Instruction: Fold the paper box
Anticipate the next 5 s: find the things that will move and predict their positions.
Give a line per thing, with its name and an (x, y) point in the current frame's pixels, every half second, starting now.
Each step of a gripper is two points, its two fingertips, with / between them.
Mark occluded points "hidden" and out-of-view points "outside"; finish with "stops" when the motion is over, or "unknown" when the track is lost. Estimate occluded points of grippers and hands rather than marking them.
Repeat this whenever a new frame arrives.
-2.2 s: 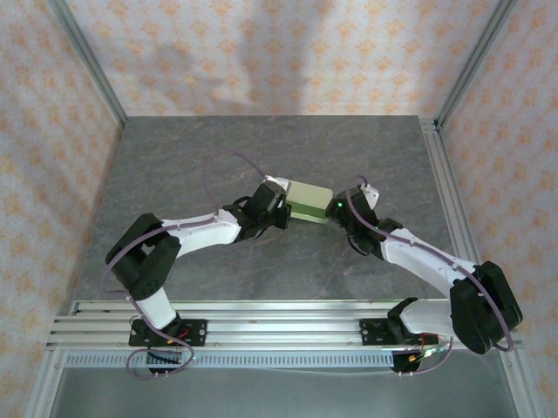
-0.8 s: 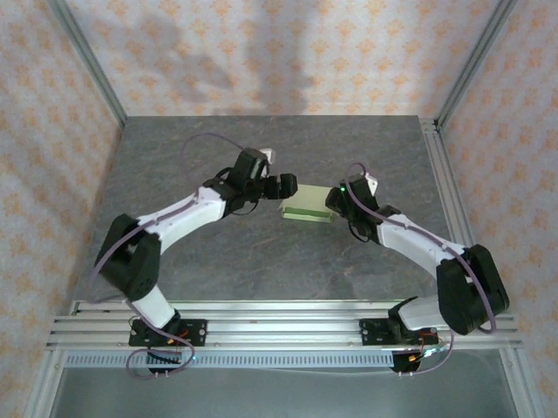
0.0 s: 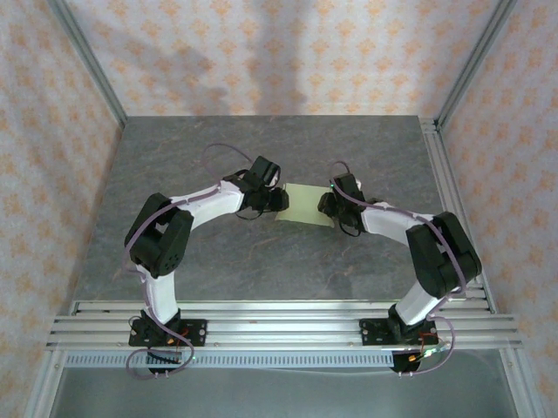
light green paper box: (306, 205) (306, 205) (306, 203) (306, 200) (306, 198) (305, 195) (304, 194) (309, 191) (315, 187) (316, 190) (316, 196)
robot's left gripper: (277, 204)/(285, 203) (274, 205)/(284, 204) (280, 204)/(284, 204) (281, 204)/(282, 204) (279, 203)/(279, 203) (280, 204)/(280, 204) (269, 207)/(283, 204) (268, 189)/(296, 203) (278, 188)/(298, 211) stops
robot's right gripper: (325, 204)/(338, 209) (325, 203)/(333, 205) (324, 203)/(334, 207) (323, 194)/(342, 201) (324, 192)/(341, 202) (319, 191)/(328, 199) (320, 191)/(327, 197) (328, 184)/(333, 191) (334, 187)/(338, 194) (336, 196)/(340, 204) (337, 196)/(341, 205)

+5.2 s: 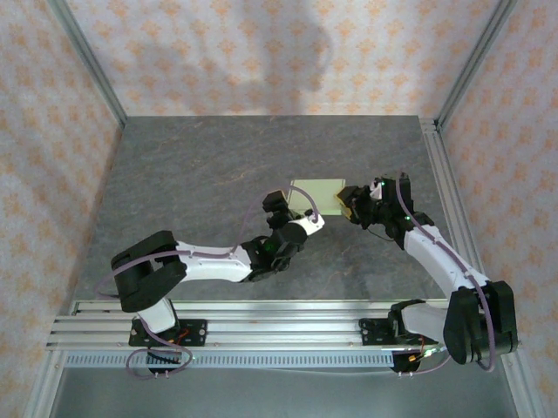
light green paper box: (316, 198) (314, 200) (313, 200) (314, 200) (314, 200) (309, 209) (304, 224) (298, 226) stops
robot's left gripper: (282, 192)/(298, 215) (281, 195)/(296, 218) (280, 188)/(296, 210) (287, 197)/(295, 210) (289, 203)/(295, 214) (283, 212)/(290, 224) (277, 227)/(284, 240) stops
robot's right gripper: (337, 197)/(340, 205) (334, 198)/(338, 206) (334, 200)/(337, 208) (335, 199)/(338, 208) (335, 192)/(342, 209) (343, 186)/(354, 204) (346, 185)/(367, 189) (330, 213)/(344, 200) (319, 209)/(325, 201) (321, 206)/(321, 206) (321, 204)/(321, 204)

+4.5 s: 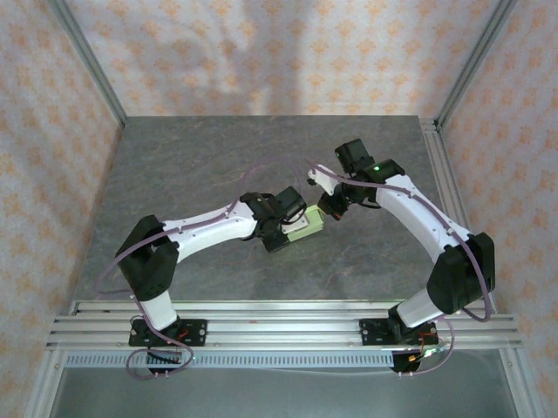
robot's left gripper: (273, 230)/(279, 243) (275, 229)/(281, 242) (275, 230)/(282, 243) (276, 230)/(287, 247) (277, 215)/(297, 241) (266, 206)/(293, 218) (259, 216)/(271, 220) (259, 220)/(268, 222) (266, 221)/(268, 221) (271, 222)/(271, 222) (274, 221)/(274, 221)

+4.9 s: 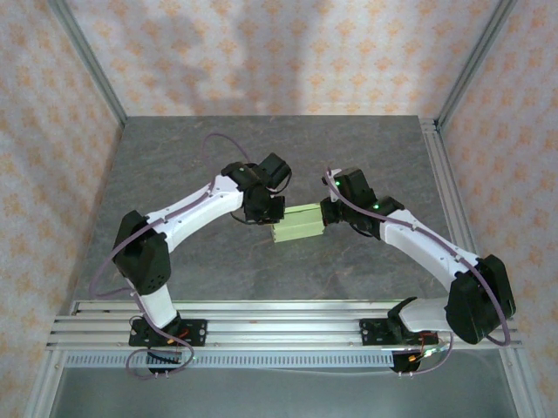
robot's left gripper: (274, 221)/(274, 221) (275, 226)/(275, 226) (277, 225)/(278, 225) (277, 225)/(280, 225) (278, 219)/(294, 218) (266, 222)/(280, 219) (273, 222)/(282, 220) (268, 223)/(283, 219) (275, 190)/(300, 200) (286, 192)/(298, 215) (289, 205)/(295, 220)
robot's right gripper: (324, 206)/(325, 206) (324, 210)/(325, 210) (317, 203)/(336, 197) (314, 201)/(329, 202) (313, 199)/(327, 200) (315, 202)/(329, 203) (323, 199)/(338, 202) (328, 199)/(339, 202) (337, 190)/(357, 199) (346, 204)/(366, 212) (347, 204)/(367, 212)

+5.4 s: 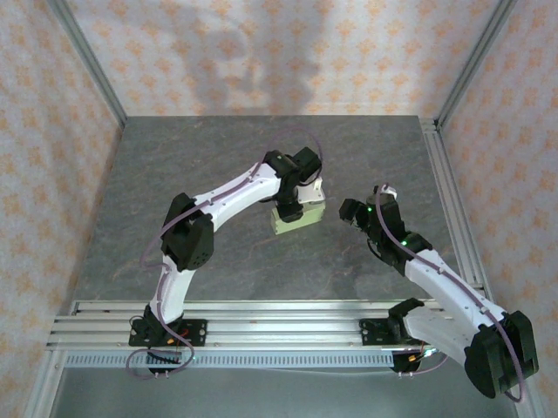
light green paper box: (297, 214) (291, 208) (285, 201) (283, 195) (288, 191) (293, 187) stops
robot's left gripper: (287, 206)/(291, 216) (268, 183)/(272, 195) (270, 184)/(278, 210) (241, 170)/(267, 183) (250, 200)/(266, 197) (270, 185)/(284, 182) (232, 179)/(261, 180) (184, 196)/(216, 198) (159, 200)/(190, 196) (170, 198)/(200, 196) (170, 198)/(200, 196)
robot's right gripper: (347, 204)/(367, 213) (347, 206)/(367, 214) (346, 206)/(367, 214) (343, 204)/(365, 212) (341, 204)/(362, 211) (344, 205)/(366, 212) (349, 199)/(378, 205) (370, 190)/(401, 195) (373, 195)/(403, 200) (376, 191)/(405, 198) (377, 190)/(406, 197)

